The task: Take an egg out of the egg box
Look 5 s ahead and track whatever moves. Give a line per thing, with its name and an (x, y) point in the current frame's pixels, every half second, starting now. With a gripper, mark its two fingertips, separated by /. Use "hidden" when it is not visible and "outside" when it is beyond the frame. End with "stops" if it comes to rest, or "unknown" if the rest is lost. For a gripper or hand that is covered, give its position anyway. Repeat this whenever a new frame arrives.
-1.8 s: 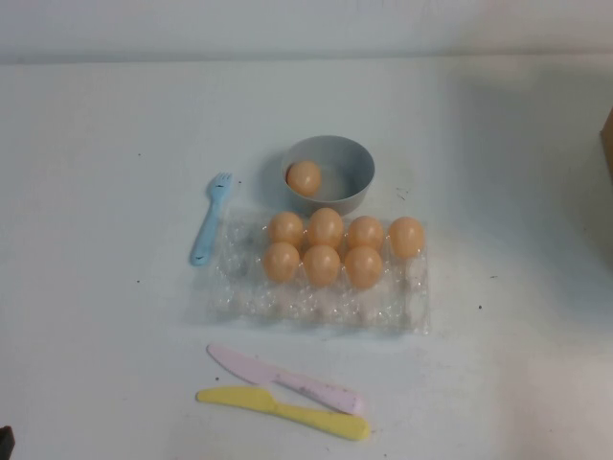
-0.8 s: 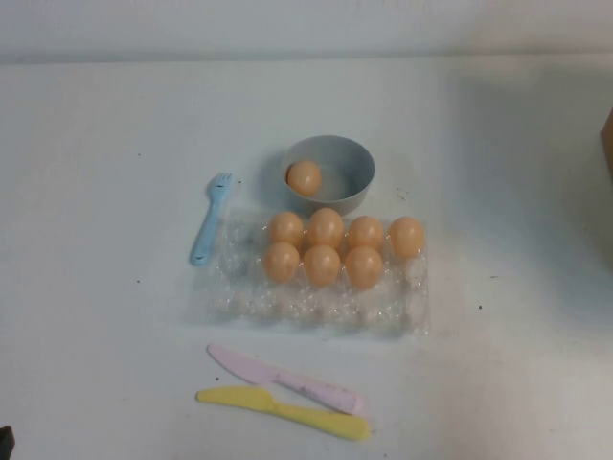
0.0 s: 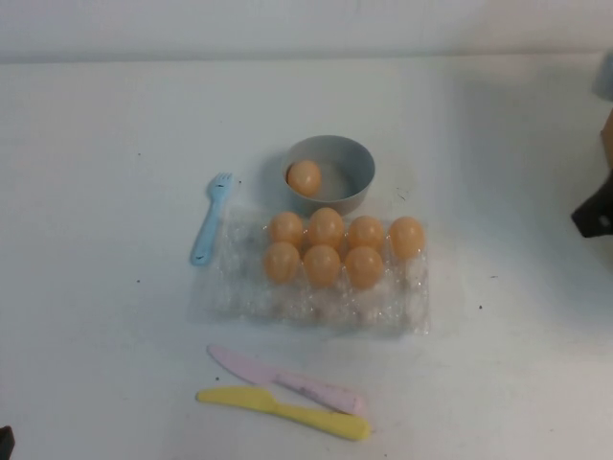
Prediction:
robot's right gripper: (585, 224)/(585, 224) (399, 218)/(417, 188) (358, 271)/(365, 237) (361, 282)/(367, 249) (356, 277)/(362, 247) (356, 276)/(362, 250) (358, 242)/(362, 226) (362, 277)/(371, 240) (354, 276)/(363, 242) (350, 281)/(359, 250) (350, 279)/(357, 253)

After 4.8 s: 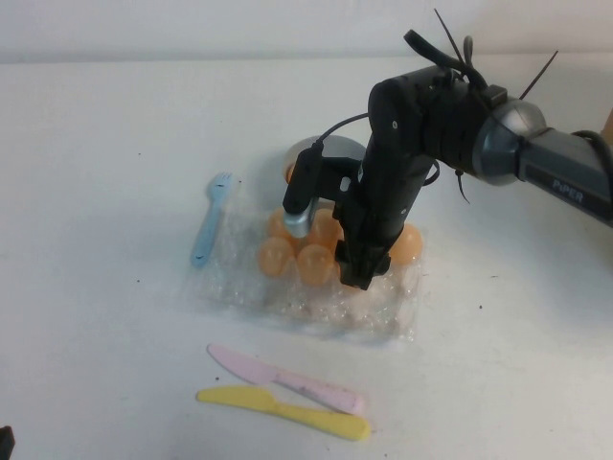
brown egg: (355, 269) (355, 253) (352, 176) (342, 152) (340, 170) (341, 177) (343, 184) stops
robot's right gripper: (350, 279)/(357, 254) (351, 265)/(359, 239) (338, 183)/(350, 156) (334, 163)/(351, 145) (326, 171)/(347, 151) (339, 110)/(340, 109) (456, 72)/(456, 72) (602, 204)/(602, 204) outside outside outside

